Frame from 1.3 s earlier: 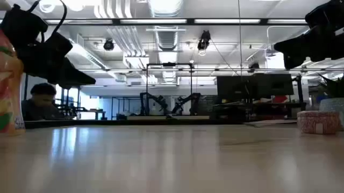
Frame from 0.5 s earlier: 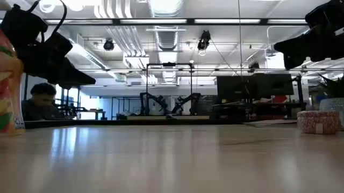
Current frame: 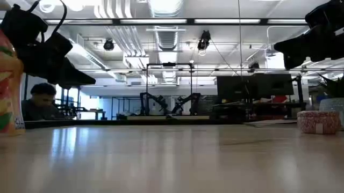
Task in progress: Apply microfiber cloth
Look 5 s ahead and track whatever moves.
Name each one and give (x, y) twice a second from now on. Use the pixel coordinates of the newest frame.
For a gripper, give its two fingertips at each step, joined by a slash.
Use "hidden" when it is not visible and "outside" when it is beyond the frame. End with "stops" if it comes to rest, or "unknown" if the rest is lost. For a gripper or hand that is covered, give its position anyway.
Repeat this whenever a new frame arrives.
left gripper: (96, 81)/(94, 83) (96, 81)/(94, 83) (96, 81)/(94, 83) (96, 81)/(94, 83) (98, 65)/(96, 66) (99, 55)/(98, 57) outside outside outside (1, 21)/(5, 20) (0, 17)/(3, 15)
right gripper: (274, 46)/(275, 48) (269, 47)/(270, 49) (263, 49)/(264, 51) (258, 50)/(259, 52) (244, 42)/(245, 44) (234, 37)/(235, 39) (232, 36)/(233, 38) (229, 35)/(230, 37) stops

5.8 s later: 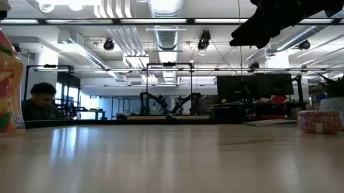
left gripper: (0, 19)/(3, 18) (9, 8)/(30, 16) (9, 1)/(33, 6) (8, 6)/(32, 9) (8, 12)/(32, 13) (10, 10)/(37, 11) (16, 11)/(43, 10) outside outside outside (0, 12)/(11, 18)
right gripper: (232, 34)/(230, 43) (225, 38)/(224, 50) (216, 44)/(218, 56) (214, 47)/(216, 58) stops

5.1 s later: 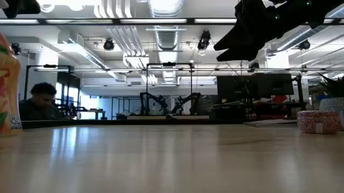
orange spray bottle: (4, 79) (4, 79) (3, 79) (2, 80) (2, 80) (2, 80) (2, 80) (2, 80) (1, 78) (1, 76) (12, 76)
left gripper: (0, 12)/(11, 18) (0, 26)/(5, 34) (0, 29)/(1, 35) (4, 26)/(26, 38) (19, 15)/(35, 26) (26, 44)/(43, 55) (16, 65)/(36, 76) (4, 80)/(24, 88) (2, 80)/(20, 90) (0, 80)/(17, 93) (12, 87)/(36, 90)

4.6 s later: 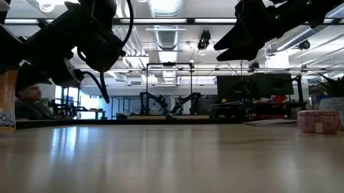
orange spray bottle: (1, 76) (14, 75) (50, 77) (107, 80) (123, 80) (124, 81) stops
left gripper: (0, 80)/(16, 93) (15, 89)/(41, 89) (52, 95)/(79, 89) (111, 94)/(133, 84) (124, 94)/(146, 85) (114, 74)/(136, 73) (101, 49)/(123, 58) (66, 68)/(80, 73) (25, 97)/(30, 96) (0, 121)/(2, 115) (44, 118)/(51, 115)
right gripper: (214, 48)/(217, 59) (214, 48)/(217, 59) (214, 48)/(217, 59) (214, 47)/(217, 59) (212, 42)/(215, 55) (210, 35)/(213, 48) (207, 26)/(210, 41) (209, 26)/(209, 43) (213, 28)/(207, 47) (214, 29)/(206, 49) (210, 36)/(204, 55)

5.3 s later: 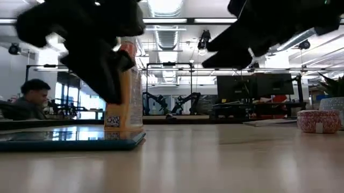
teal smartphone: (63, 140) (64, 140) (66, 140) (78, 139) (92, 139) (97, 137) (97, 124) (101, 112) (110, 104) (143, 93) (173, 66)
left gripper: (110, 103)/(119, 103) (0, 122)/(9, 118) (0, 135)/(1, 129) (0, 139)/(5, 132) (3, 142)/(16, 136) (10, 140)/(28, 135) (19, 137)/(37, 131) (24, 137)/(44, 129) (35, 137)/(55, 128) (63, 138)/(75, 129) (83, 115)/(89, 119)
right gripper: (206, 47)/(202, 65) (170, 104)/(169, 105) (144, 109)/(153, 140) (139, 97)/(162, 140) (148, 98)/(180, 142) (136, 96)/(170, 143) (139, 80)/(162, 126) (146, 81)/(158, 107) (157, 74)/(158, 96) (184, 64)/(180, 86) (207, 38)/(199, 62)

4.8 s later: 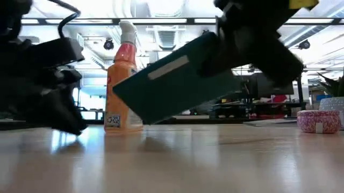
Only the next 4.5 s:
teal smartphone: (178, 78) (166, 47) (163, 34) (160, 21) (157, 9) (161, 4) (154, 28) (137, 35) (136, 39) (135, 42)
left gripper: (79, 134)/(87, 127) (89, 85)/(92, 107) (94, 66)/(95, 93) (99, 46)/(97, 78) (104, 27)/(99, 64) (106, 23)/(101, 60) (105, 19)/(103, 58) (110, 19)/(106, 50) (109, 27)/(109, 50) (108, 35)/(112, 50)
right gripper: (207, 49)/(199, 73) (207, 21)/(199, 46) (206, 14)/(199, 31) (204, 7)/(198, 16) (203, 0)/(198, 2) (214, 0)/(210, 0) (199, 3)/(192, 24) (182, 16)/(175, 38) (177, 21)/(175, 46) (173, 27)/(174, 55)

